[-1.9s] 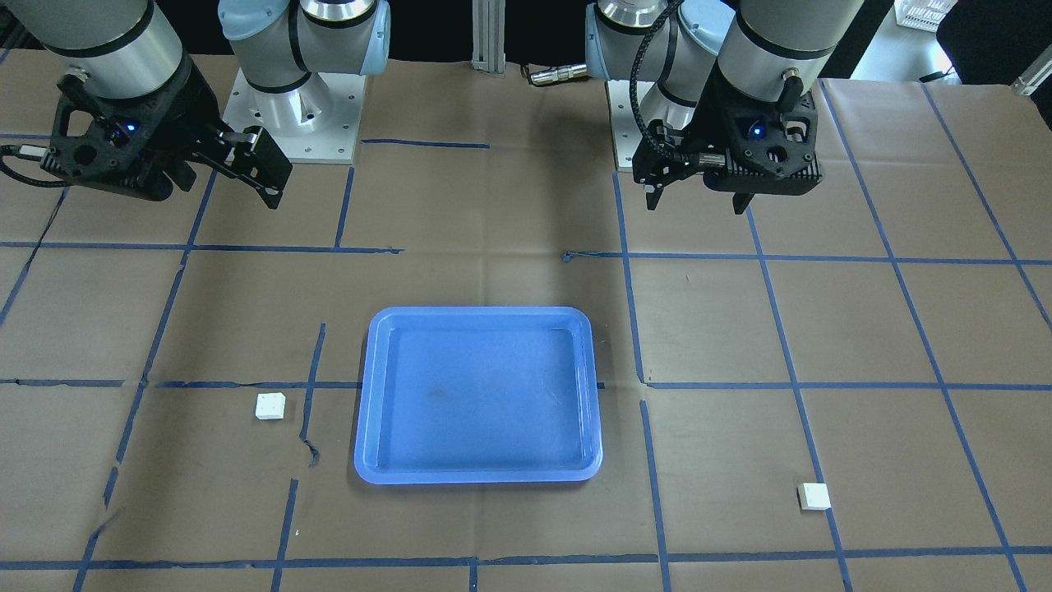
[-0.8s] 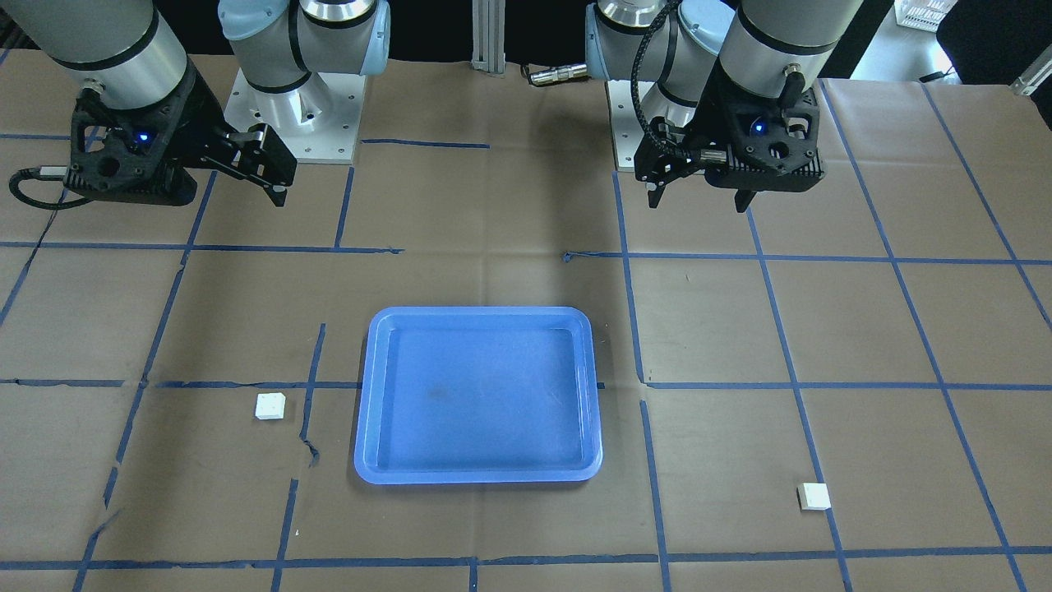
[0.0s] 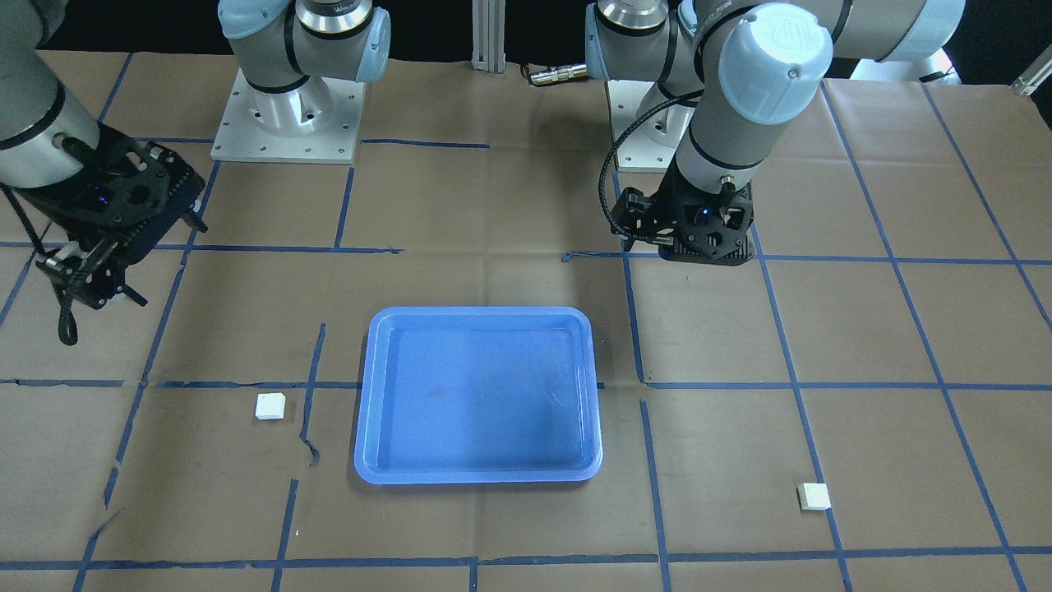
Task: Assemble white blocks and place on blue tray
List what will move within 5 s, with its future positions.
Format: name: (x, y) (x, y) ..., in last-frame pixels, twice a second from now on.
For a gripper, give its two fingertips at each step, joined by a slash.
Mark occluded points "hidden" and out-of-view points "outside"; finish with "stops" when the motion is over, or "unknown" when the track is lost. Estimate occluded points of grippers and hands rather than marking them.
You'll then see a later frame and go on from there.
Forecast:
small white block: (270, 406) (270, 406) (270, 406) (270, 406) (270, 406) (270, 406) (270, 406) (270, 407) (271, 411) (266, 414) (249, 418)
small white block: (814, 495) (814, 495) (814, 495) (814, 495) (814, 495) (814, 495) (814, 495) (814, 494) (815, 492) (756, 459) (639, 416)
robot's left gripper: (697, 250)/(629, 244) (679, 302)/(619, 289) (741, 354)/(693, 313) (842, 442)/(804, 384) (841, 489)/(821, 424) (819, 500)/(805, 438) (817, 510)/(804, 448) (814, 515)/(802, 457) (814, 506)/(808, 481) (779, 482)/(776, 457) (636, 428)/(638, 404)
robot's right gripper: (203, 233)/(145, 297) (160, 281)/(134, 354) (205, 310)/(193, 379) (251, 341)/(243, 402) (250, 371)/(240, 430) (253, 376)/(243, 434) (261, 379)/(252, 435) (266, 384)/(259, 432) (267, 399)/(263, 424) (266, 401)/(263, 424) (243, 410)/(237, 434)

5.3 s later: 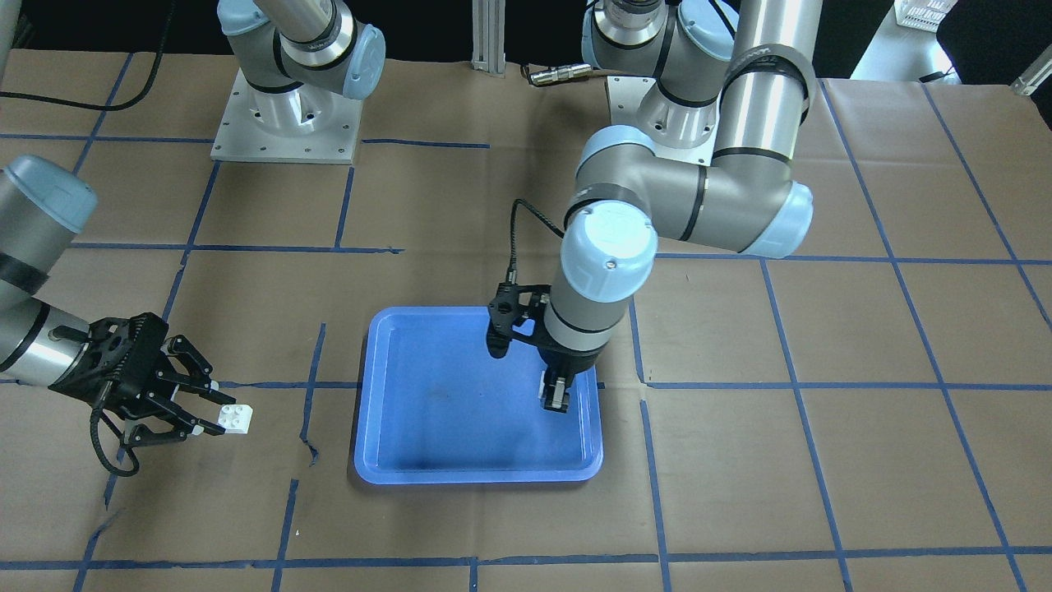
small white block: (235, 419) (242, 416) (253, 414) (266, 413) (278, 413) (306, 404) (363, 397) (423, 391) (450, 390) (462, 388) (466, 385)
small white block: (554, 390) (510, 380) (494, 378) stops
robot's left gripper: (557, 401)/(560, 378) (498, 383)/(500, 362) (489, 392)/(491, 371) (489, 391)/(489, 370) (491, 397)/(492, 352) (521, 351)/(517, 293) (583, 232)/(568, 169) (631, 209)/(582, 155) (741, 228)/(660, 201) (763, 217)/(680, 203) (770, 213)/(684, 203)
robot's right gripper: (233, 407)/(225, 432) (240, 402)/(230, 427) (251, 402)/(242, 426) (264, 401)/(256, 426) (277, 401)/(270, 425) (302, 393)/(296, 417) (363, 387)/(358, 410) (423, 380)/(417, 402) (453, 378)/(448, 399) (459, 380)/(454, 401) (460, 375)/(456, 395)

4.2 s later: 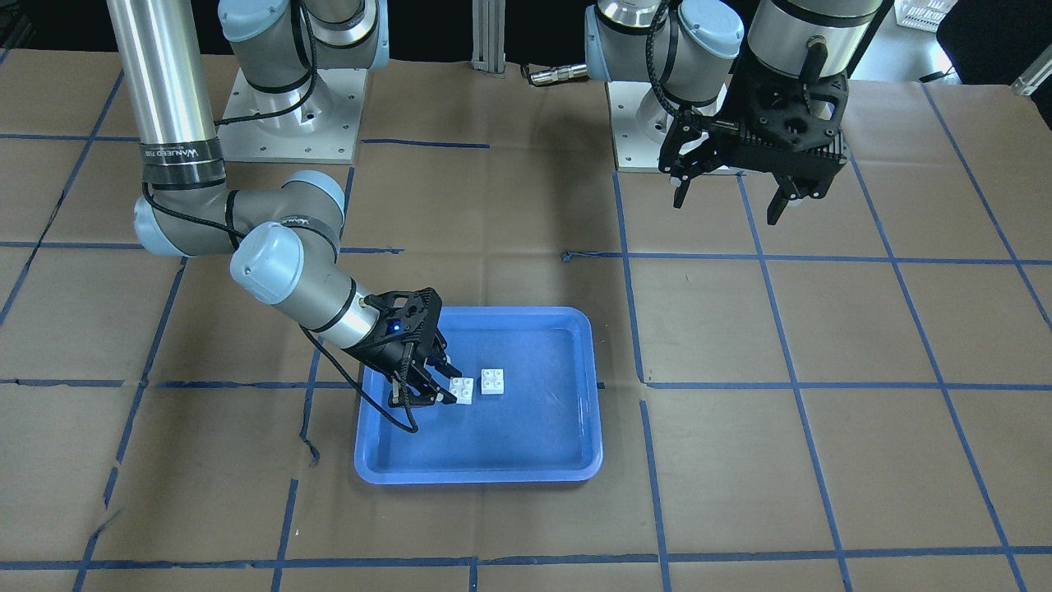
robot's left gripper: (762, 221)/(678, 204) (765, 211)/(681, 198) (761, 213)/(676, 206) (733, 203)/(654, 198) (742, 190)/(661, 182) (751, 177)/(669, 170) stops

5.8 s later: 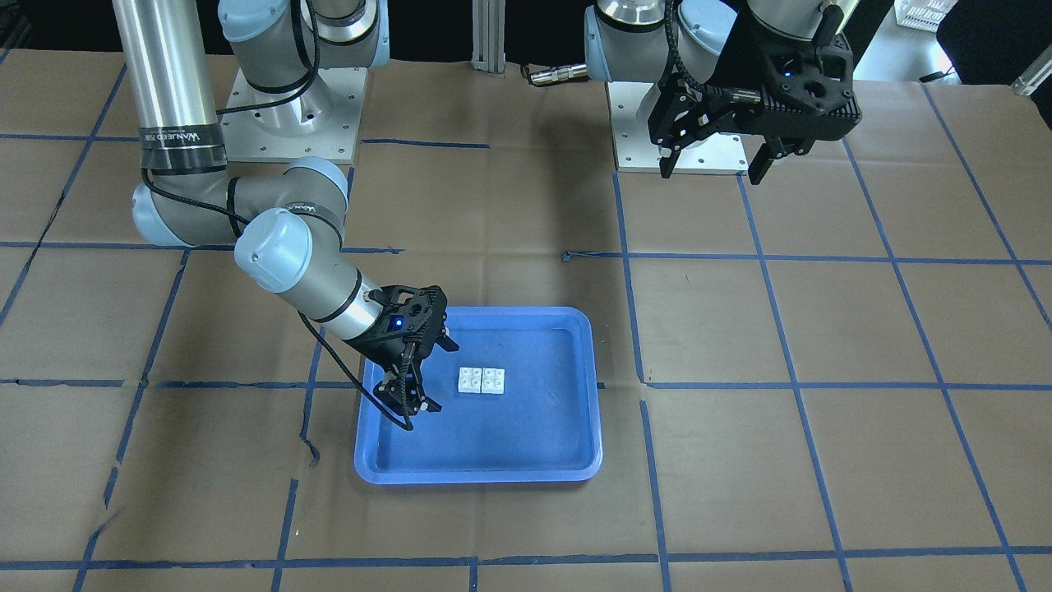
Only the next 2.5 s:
robot's right gripper: (455, 352)/(438, 407) (417, 328)/(390, 386) (356, 301)/(304, 350) (301, 258)/(222, 267) (280, 205)/(199, 191) (286, 206)/(207, 191)

